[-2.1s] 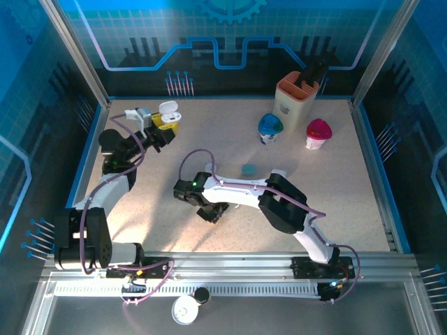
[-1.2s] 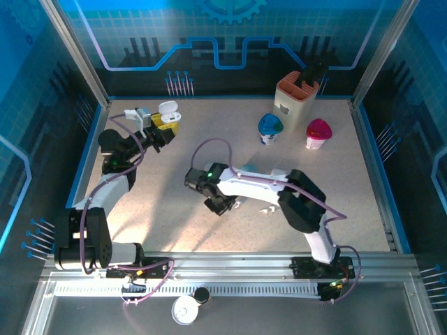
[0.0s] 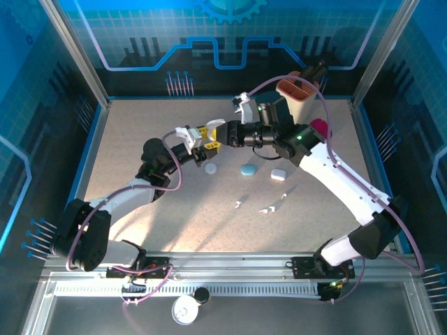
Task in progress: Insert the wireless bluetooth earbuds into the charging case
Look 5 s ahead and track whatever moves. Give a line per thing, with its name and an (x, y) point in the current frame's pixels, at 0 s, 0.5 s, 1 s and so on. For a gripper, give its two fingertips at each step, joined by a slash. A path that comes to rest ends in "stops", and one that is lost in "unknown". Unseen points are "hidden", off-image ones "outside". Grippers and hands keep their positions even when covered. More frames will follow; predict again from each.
white oval charging case: (216, 131) (216, 132) (217, 132) (217, 132) (217, 134) (217, 138) (215, 137) (214, 135) (214, 134) (238, 149) (249, 179)
robot's left gripper: (216, 131)/(221, 140) (216, 131)/(222, 140) (217, 132)/(222, 140) (217, 132)/(222, 141) (217, 132)/(222, 140) (216, 137)/(221, 146) (214, 133)/(219, 141) (217, 132)/(222, 141) (216, 128)/(224, 141) (208, 137)/(223, 159) (197, 143)/(216, 157)
robot's right gripper: (214, 135)/(216, 135) (213, 134)/(215, 134) (213, 133)/(215, 133) (212, 134)/(217, 134) (218, 133)/(225, 133) (215, 123)/(221, 122) (220, 131)/(230, 131) (219, 130)/(224, 135) (218, 130)/(221, 133) (242, 145)/(245, 147) (251, 175)/(255, 176)

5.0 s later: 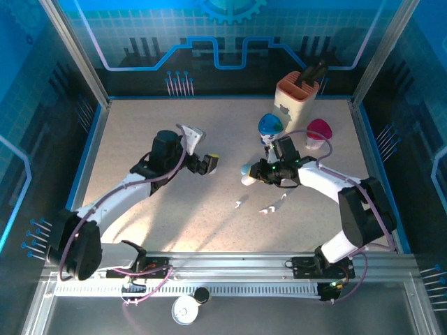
white oval charging case: (249, 179) (254, 187) stops
white round charging case: (210, 168) (210, 168) (210, 168) (210, 169) (211, 167) (219, 158) (228, 150) (230, 145) (234, 139) (243, 129) (238, 137)
robot's left gripper: (197, 143)/(216, 156) (194, 151)/(215, 159) (197, 161)/(219, 161) (200, 170)/(218, 168) (204, 170)/(215, 169) (215, 157)/(224, 153) (227, 149)/(234, 142) (227, 149)/(234, 142) (224, 135)/(237, 128) (225, 134)/(230, 148) (232, 141)/(232, 150)
robot's right gripper: (251, 175)/(255, 177) (253, 182)/(262, 186) (256, 170)/(269, 175) (255, 170)/(269, 175) (254, 171)/(268, 175) (234, 160)/(247, 159) (230, 153)/(240, 151) (230, 148)/(232, 147) (236, 140)/(238, 139) (245, 133)/(246, 132) (241, 143)/(241, 141)

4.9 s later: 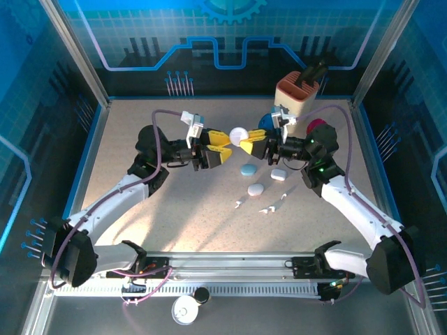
white round charging case: (239, 137) (237, 140) (234, 143) (232, 148) (231, 156) (229, 163) (228, 159) stops
robot's left gripper: (231, 140)/(231, 151) (233, 142)/(233, 149) (233, 144)/(233, 146) (230, 152)/(230, 155) (228, 159)/(229, 163) (229, 163)/(228, 166) (230, 160)/(230, 168) (231, 158)/(230, 165) (231, 159)/(231, 162) (230, 163)/(230, 166) (227, 162)/(228, 165)
robot's right gripper: (243, 141)/(243, 139) (238, 146)/(238, 143) (237, 147)/(237, 145) (237, 136)/(241, 127) (240, 146)/(246, 133) (231, 164)/(232, 159) (231, 159)/(231, 157) (231, 158)/(231, 157) (233, 153)/(238, 142) (245, 144)/(254, 134) (268, 170)/(279, 172)

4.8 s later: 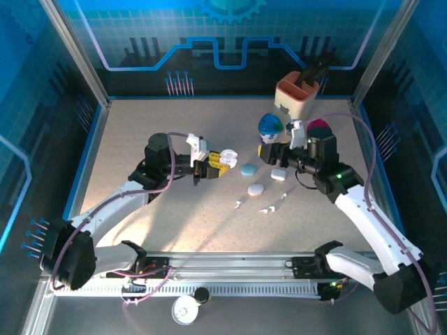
white round charging case: (228, 159) (226, 158) (227, 158) (228, 158) (227, 158) (227, 160) (226, 161) (220, 159) (211, 157) stops
robot's left gripper: (228, 163)/(229, 166) (227, 161)/(228, 164) (228, 162)/(228, 164) (228, 162)/(228, 164) (228, 163)/(228, 165) (228, 163)/(228, 166) (227, 165)/(228, 168) (224, 163)/(225, 166) (212, 160)/(212, 162) stops
robot's right gripper: (260, 147)/(273, 146) (272, 192)/(282, 195) (266, 207)/(273, 211) (264, 210)/(270, 213) (263, 209)/(267, 211) (260, 204)/(266, 207) (252, 201)/(258, 203) (255, 192)/(263, 193) (254, 205)/(262, 202) (256, 208)/(261, 206) (256, 208)/(260, 206)

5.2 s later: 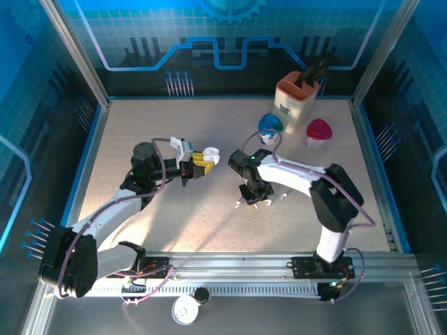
white earbud: (256, 205) hidden (223, 159) (223, 161) (223, 161) (223, 162) hidden (222, 158) stops
robot's left gripper: (212, 160)/(212, 163) (215, 161)/(216, 164) (220, 161)/(220, 163) stops
robot's right gripper: (255, 202)/(258, 201) (237, 160)/(240, 160) (224, 148)/(226, 147) (220, 151)/(221, 150) (220, 152)/(221, 151) (220, 154)/(222, 152) (218, 156)/(223, 151) (224, 152)/(226, 151) (222, 152)/(224, 151) (223, 151)/(229, 148) (278, 156)/(290, 159)

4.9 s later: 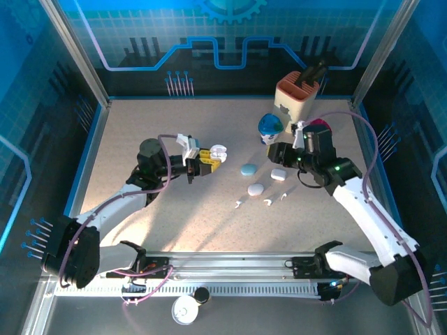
white round charging case: (218, 154) (222, 160) (222, 161) (223, 161) (224, 159) (225, 154) (227, 151) (228, 150) stops
white earbud: (222, 156) (226, 162) (227, 163) (227, 163) (228, 161) (230, 155) (231, 152) stops
white earbud: (284, 196) (284, 196) (284, 196) (283, 196) (282, 195) hidden hidden hidden (235, 152) stops
robot's left gripper: (219, 158)/(219, 161) (223, 165)/(223, 168) (223, 166)/(224, 168) (223, 166)/(224, 168) (223, 166)/(224, 168) (225, 160)/(226, 162) (230, 156)/(231, 158) (231, 155)/(231, 157) (231, 154)/(231, 156) stops
robot's right gripper: (270, 150)/(281, 152) (281, 183)/(290, 186) (282, 194)/(288, 196) (283, 194)/(288, 196) (283, 192)/(285, 193) (278, 169)/(280, 170) (251, 141)/(253, 140) (235, 139)/(237, 139) (235, 140)/(236, 140) stops

